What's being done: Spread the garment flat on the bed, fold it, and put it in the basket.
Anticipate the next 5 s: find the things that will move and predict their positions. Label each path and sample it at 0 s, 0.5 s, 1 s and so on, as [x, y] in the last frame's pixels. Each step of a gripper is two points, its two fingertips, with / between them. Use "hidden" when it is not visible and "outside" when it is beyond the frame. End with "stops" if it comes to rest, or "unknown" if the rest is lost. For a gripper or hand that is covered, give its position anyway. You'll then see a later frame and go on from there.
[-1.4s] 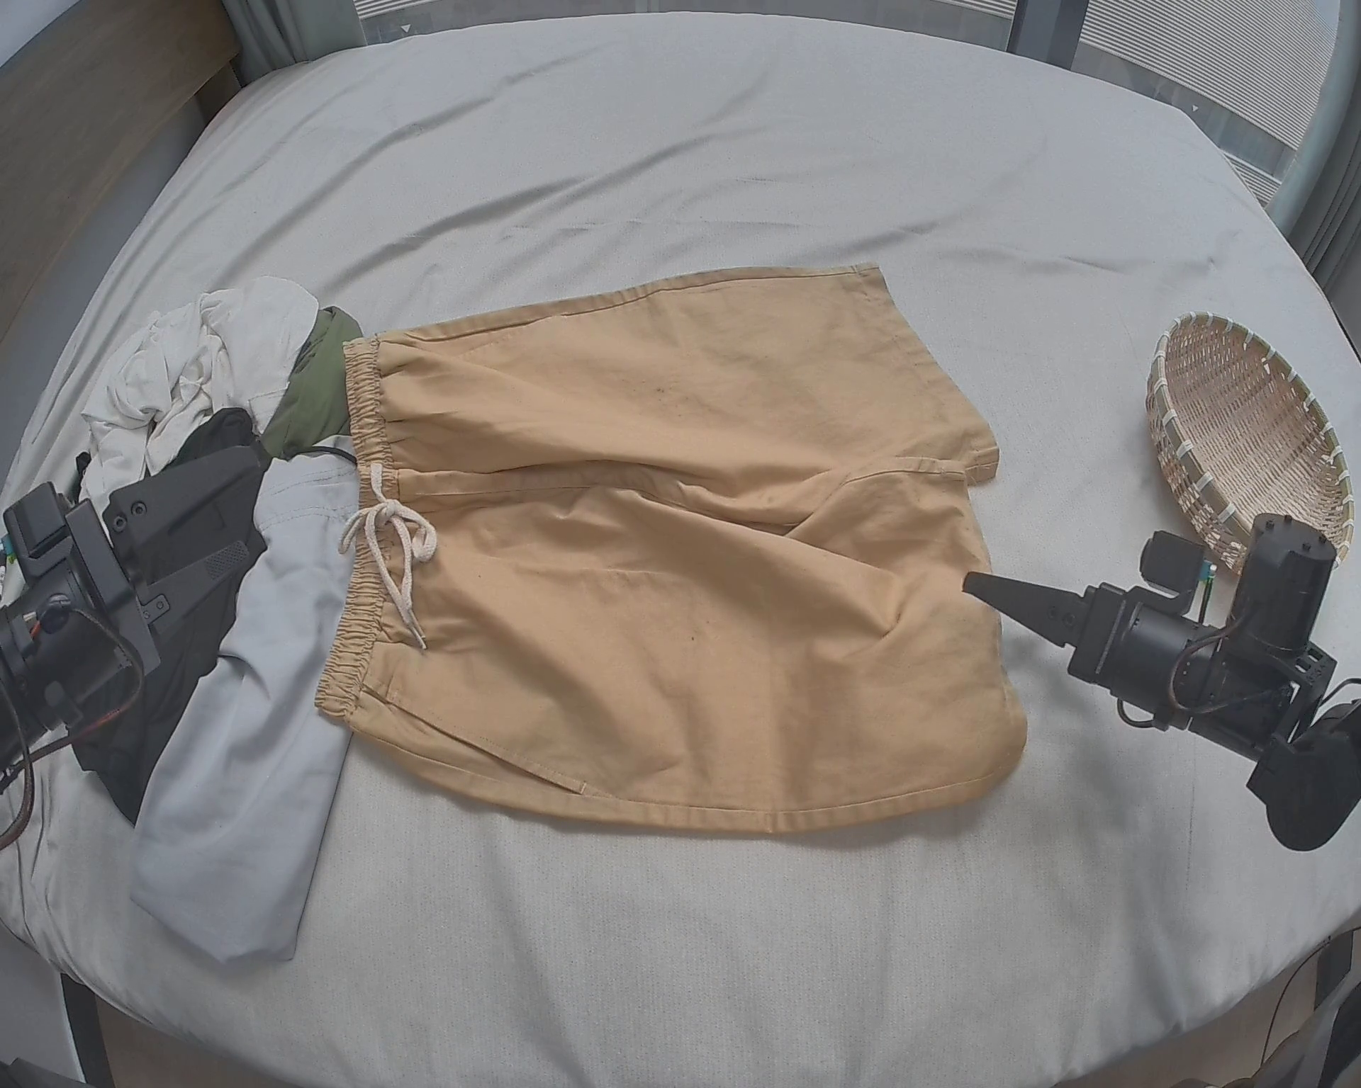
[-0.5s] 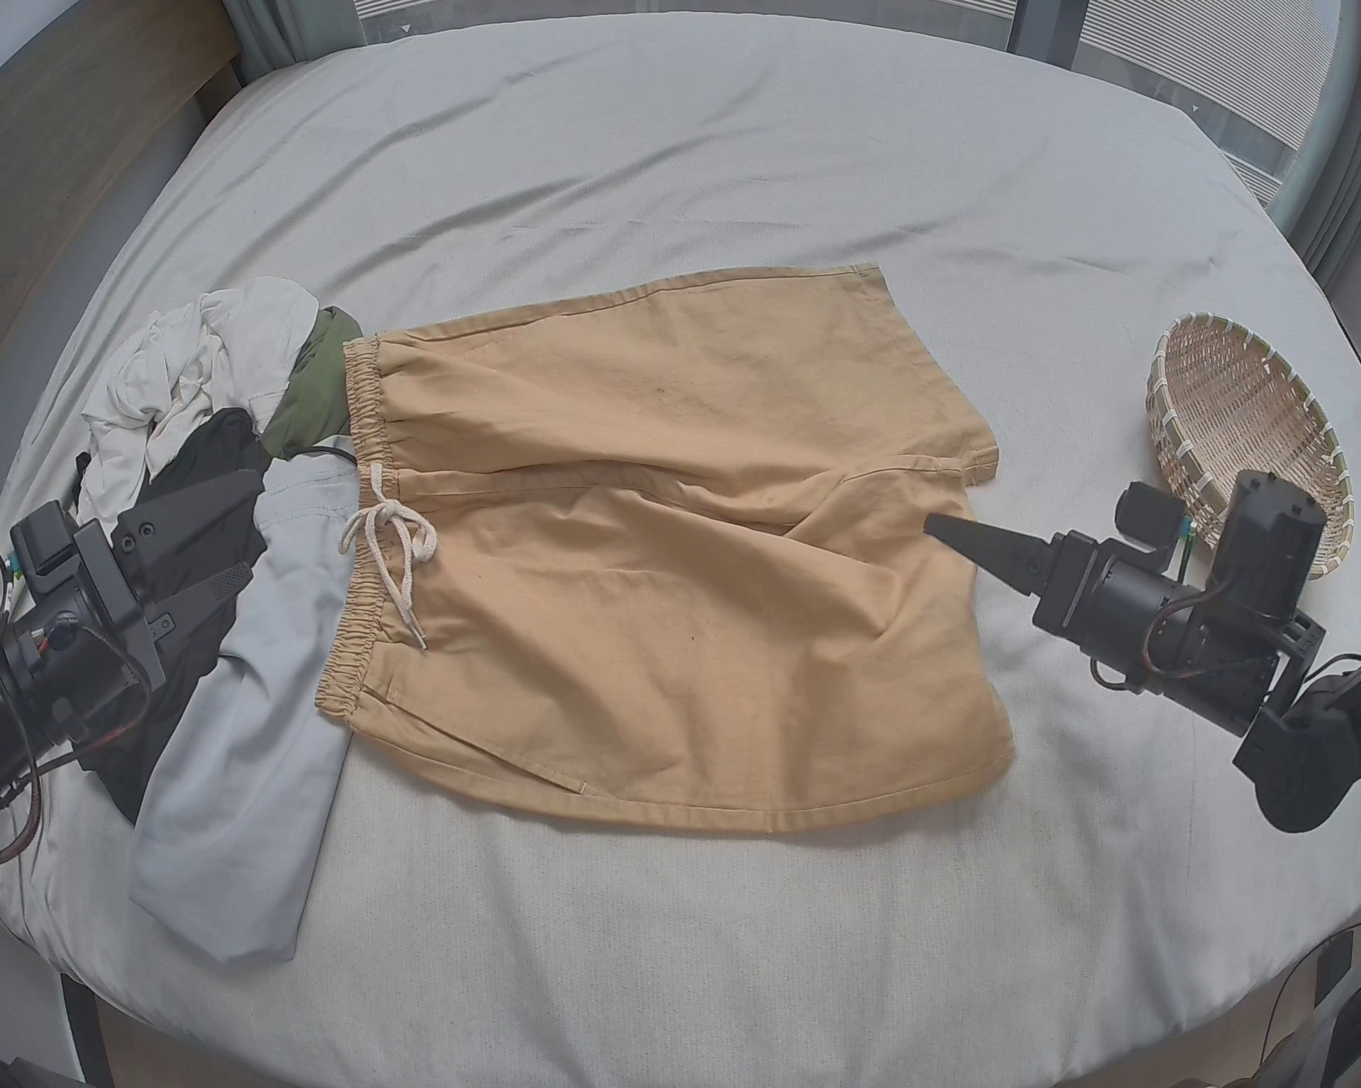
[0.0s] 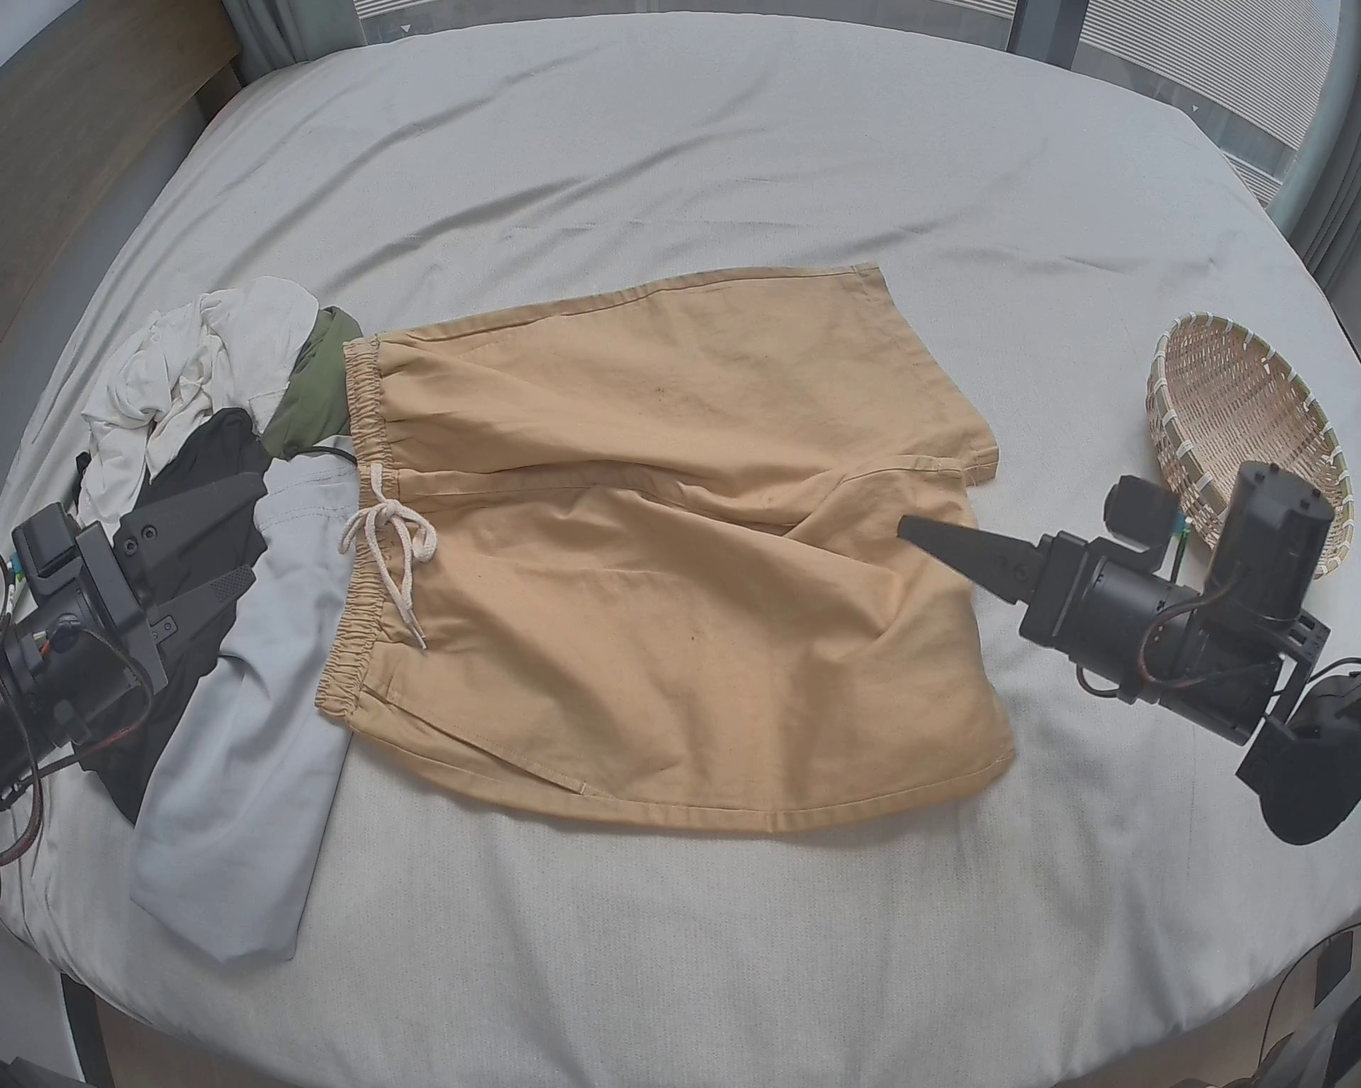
robot's left gripper: [245, 570]/[254, 486] [245, 583]/[255, 502] [262, 636]/[287, 577] [306, 731]/[345, 682] [325, 715]/[367, 665] [359, 686]/[377, 665] [365, 664]/[368, 660] [356, 650]/[359, 646] stops
robot's right gripper: [900, 524]/[958, 552] [871, 584]/[941, 603] [957, 565]/[1018, 582] [1045, 574]/[1097, 594] [1057, 565]/[1106, 586] [1062, 586]/[1110, 603] [1040, 710]/[1094, 716] [963, 733]/[1021, 736] [952, 750]/[1001, 761] [1036, 708]/[1067, 728] [976, 763]/[1025, 780]

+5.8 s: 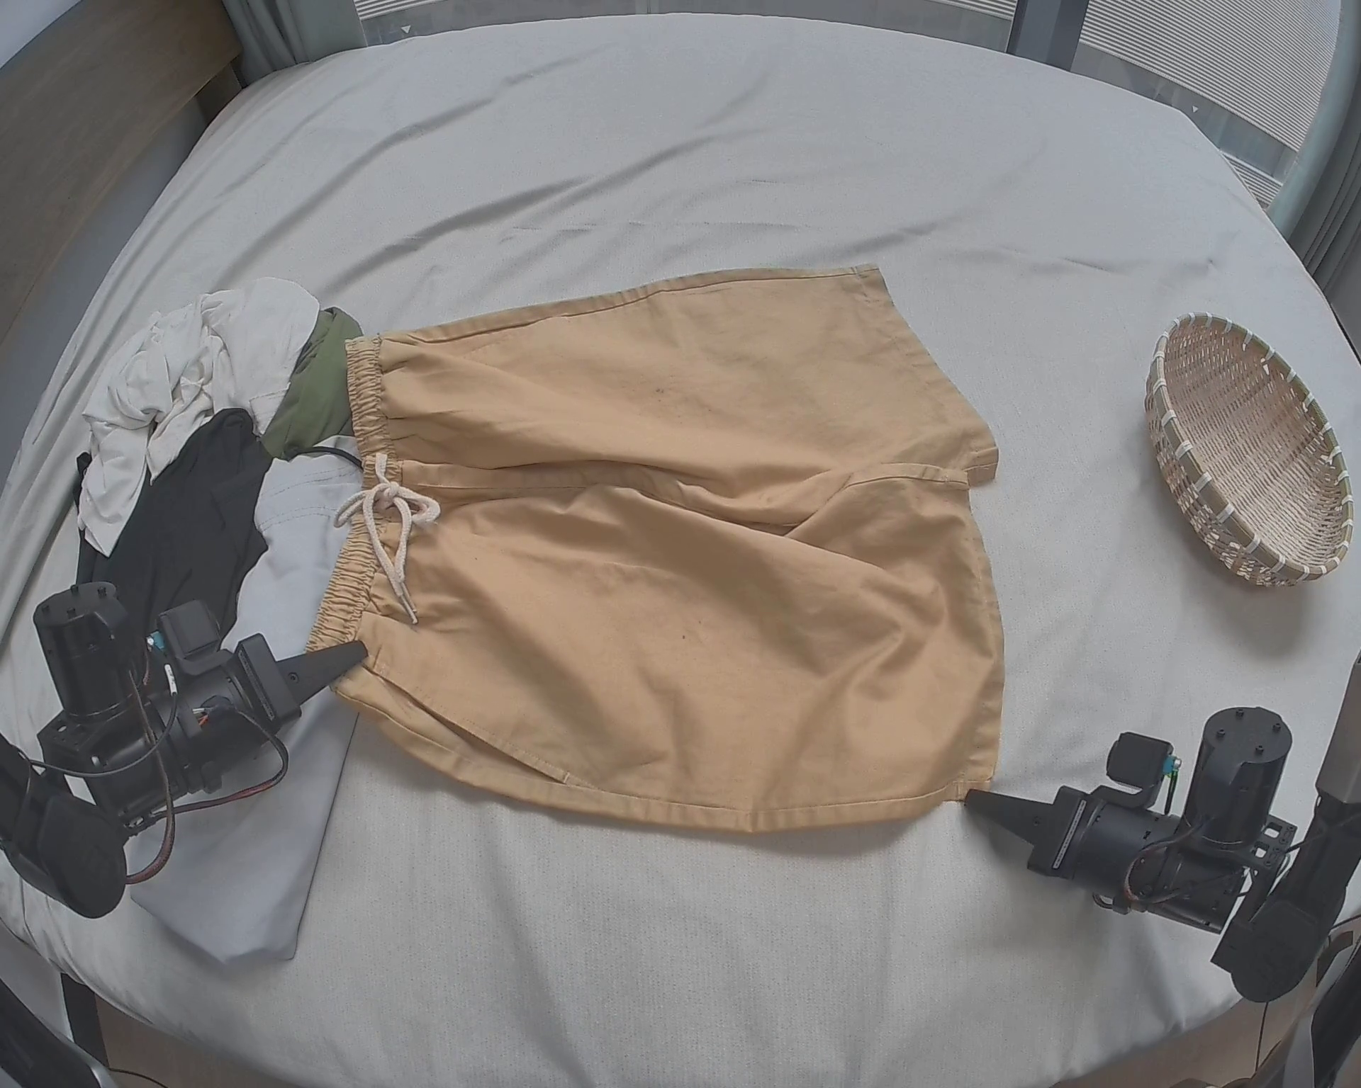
tan drawstring shorts: [672, 552] [683, 561] [706, 582] [703, 601] [700, 610] [700, 610] [701, 616] [707, 638] [704, 630] [700, 623] [712, 531]
robot's left gripper: [356, 653]/[359, 649] [384, 692]/[388, 689] [411, 776]/[415, 773] [409, 851]/[414, 850] [405, 836]/[410, 835] [405, 832]/[410, 831] [406, 841]/[411, 840] [416, 897]/[421, 896] [415, 961]/[420, 962] [390, 811]/[395, 811] [325, 580]/[329, 577]
robot's right gripper: [979, 789]/[982, 790] [1032, 799]/[1035, 799] [1109, 781]/[1112, 781] [1110, 856]/[1113, 856] [1072, 815]/[1128, 821] [1024, 798]/[1071, 801] [1048, 815]/[1052, 815] [1083, 882]/[1087, 881] [1107, 914]/[1110, 913] [1161, 662]/[1163, 663] [1167, 366]/[1170, 370]

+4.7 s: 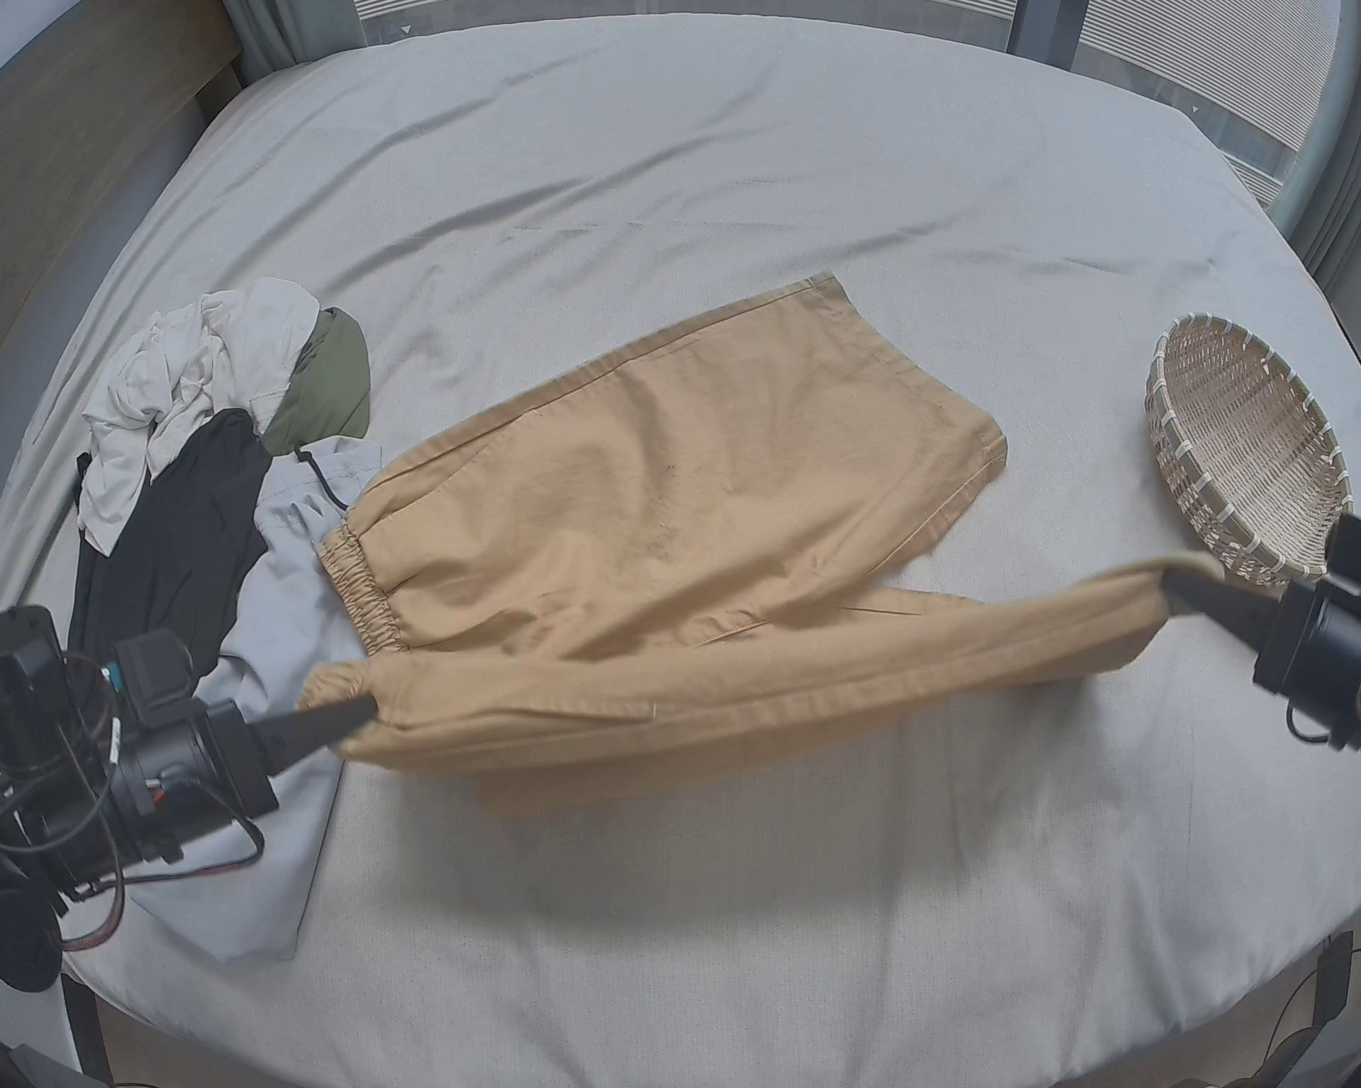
tan drawstring shorts: [702, 569] [719, 506] [702, 487] [691, 486] [679, 484] [666, 491] [666, 491] [666, 491] [666, 491] [671, 493] [735, 530]
robot's left gripper: [356, 678]/[360, 677] [317, 546]/[320, 542] [317, 525]/[321, 520] [332, 525]/[336, 519] [327, 545]/[333, 536] [290, 590]/[335, 514] [309, 599]/[352, 524] [309, 602]/[350, 528] [309, 607]/[350, 533] [316, 649]/[361, 580] [322, 687]/[369, 623]
robot's right gripper: [1181, 532]/[1183, 534] [1135, 300]/[1138, 304] [1054, 252]/[1058, 256] [1000, 245]/[1004, 248] [940, 233]/[947, 238] [891, 273]/[962, 316] [950, 430]/[1014, 476] [924, 469]/[987, 510] [863, 428]/[919, 478] [908, 451]/[911, 454] [999, 496]/[1002, 498]

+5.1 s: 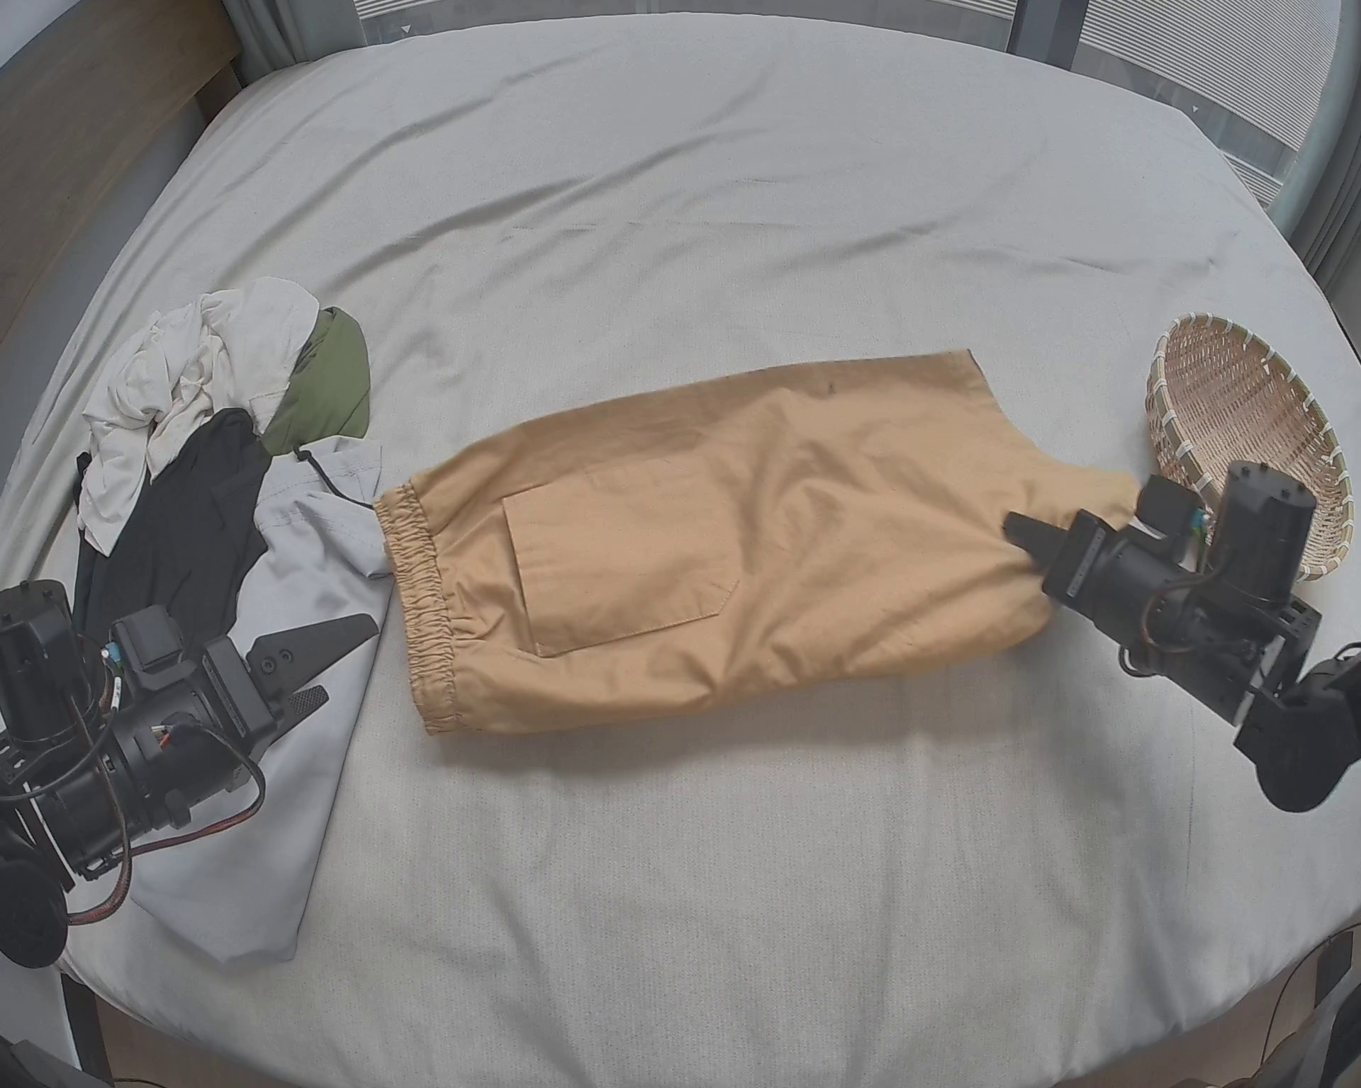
tan drawstring shorts: [751, 540] [832, 618] [848, 636] [848, 637] [848, 637] [848, 637] [752, 674] [665, 686] [643, 683] [694, 667] [779, 657]
robot's left gripper: [323, 690]/[370, 627] [374, 709]/[429, 653] [441, 698]/[501, 650] [515, 688]/[580, 643] [572, 668]/[642, 624] [596, 655]/[605, 648] [466, 684]/[473, 675] [337, 656]/[343, 646] [325, 636]/[331, 626] [498, 567]/[507, 557] [785, 558]/[803, 548]
robot's right gripper: [1031, 519]/[1034, 521] [1134, 645]/[1141, 648] [1139, 682]/[1196, 701] [1188, 674]/[1236, 691] [1190, 682]/[1236, 698] [1191, 683]/[1237, 699] [1199, 678]/[1246, 698] [1201, 669]/[1248, 691] [1195, 665]/[1243, 688] stops

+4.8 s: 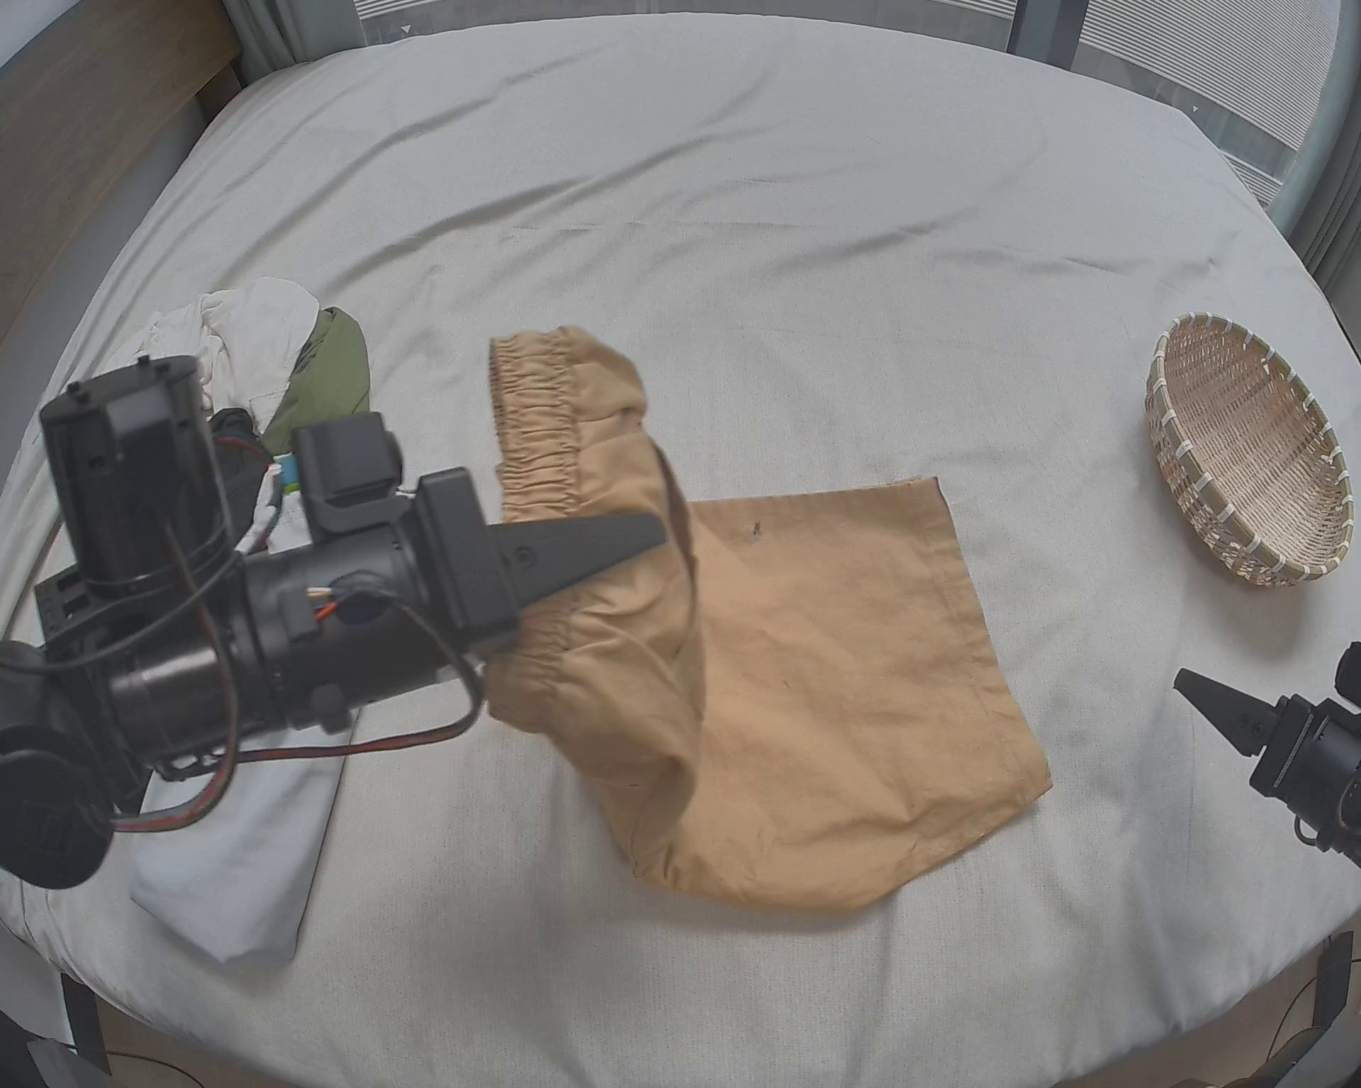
tan drawstring shorts: [749, 648] [825, 672] [831, 690] [834, 697] [834, 697] [834, 697] [834, 697] [834, 697] [829, 699] [836, 703] [869, 663]
robot's left gripper: [676, 537]/[690, 527] [872, 618]/[891, 611] [847, 661]/[950, 631] [796, 680]/[921, 646] [625, 674]/[735, 633] [450, 679]/[523, 640] [399, 684]/[457, 648] [364, 682]/[412, 643] [348, 690]/[392, 652] [342, 704]/[385, 671] [338, 710]/[379, 680]
robot's right gripper: [1190, 667]/[1238, 691] [1190, 657]/[1239, 682] [1191, 658]/[1239, 683] [1161, 696]/[1203, 720] [1113, 719]/[1157, 748] [1088, 716]/[1137, 745] [1039, 706]/[1095, 733] [963, 710]/[1028, 731] [911, 729]/[956, 746] [945, 737]/[953, 741] [997, 653]/[997, 653]

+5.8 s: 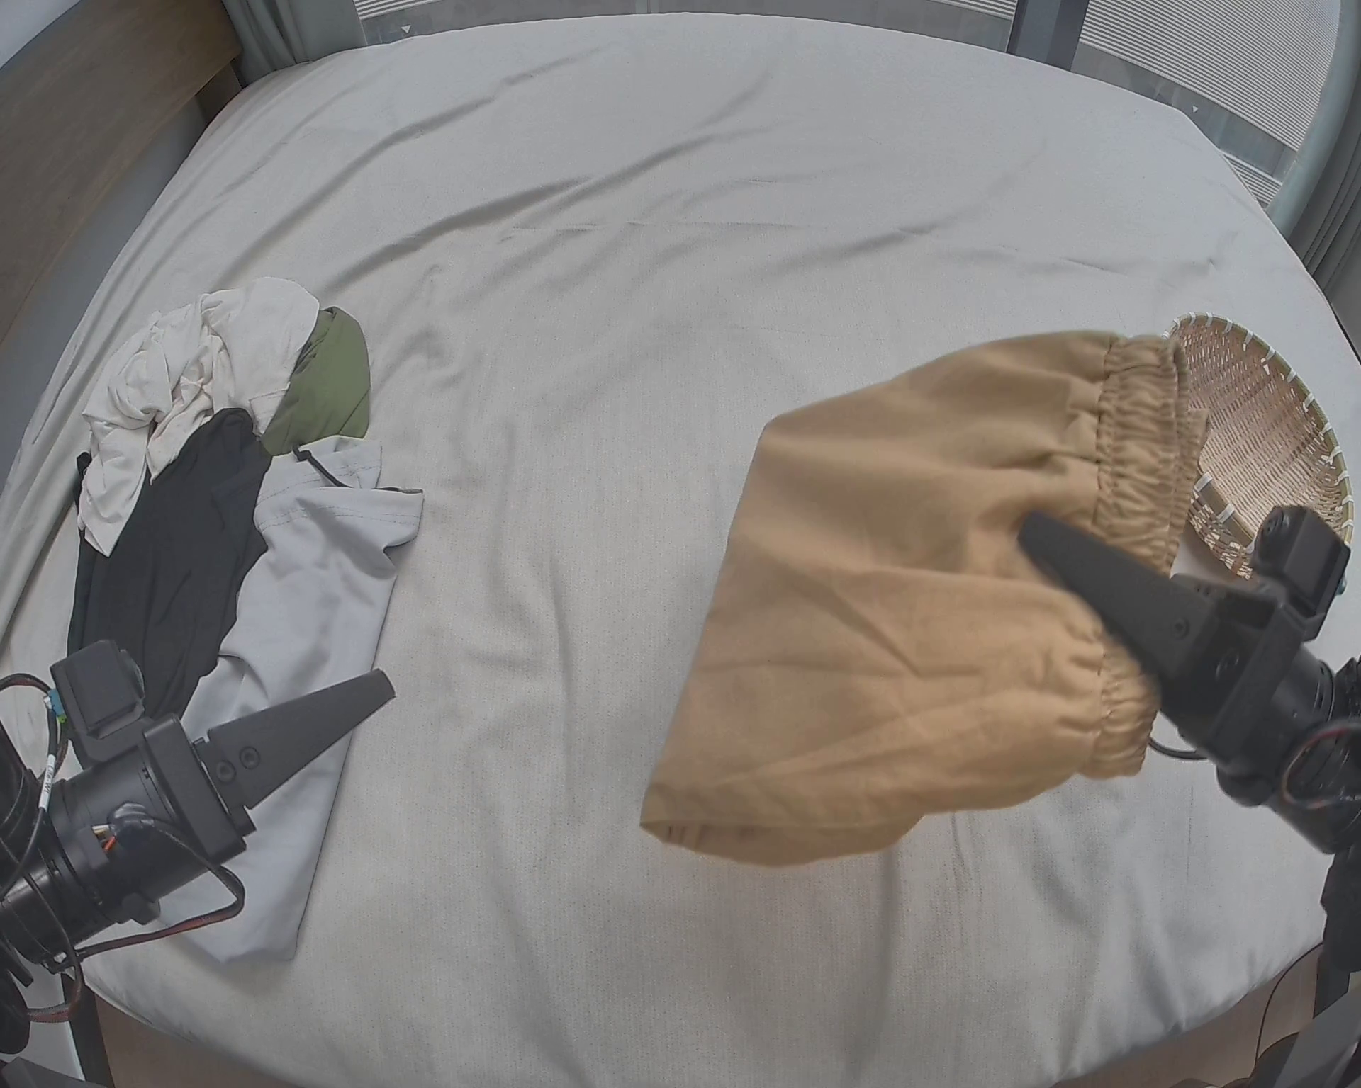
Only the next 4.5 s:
tan drawstring shorts: [923, 597] [1050, 423] [1172, 302] [1245, 294] [1258, 313] [1255, 380] [1250, 429] [1245, 453] stops
robot's left gripper: [340, 715]/[381, 686] [336, 721]/[377, 694] [334, 719]/[373, 692] [334, 719]/[374, 693] [336, 732]/[377, 709] [336, 736]/[375, 715] [336, 729]/[369, 717] [287, 857]/[255, 944] [224, 958]/[226, 1054] [134, 930]/[196, 1001]
robot's right gripper: [1063, 479]/[1054, 481] [1162, 268]/[1159, 283] [1260, 174]/[1263, 190] [1323, 216]/[1330, 230] [1319, 228]/[1327, 241] [1295, 301]/[1334, 354] [1313, 416]/[1359, 458] [1343, 630]/outside [1286, 934]/[1334, 845] [1294, 897]/outside

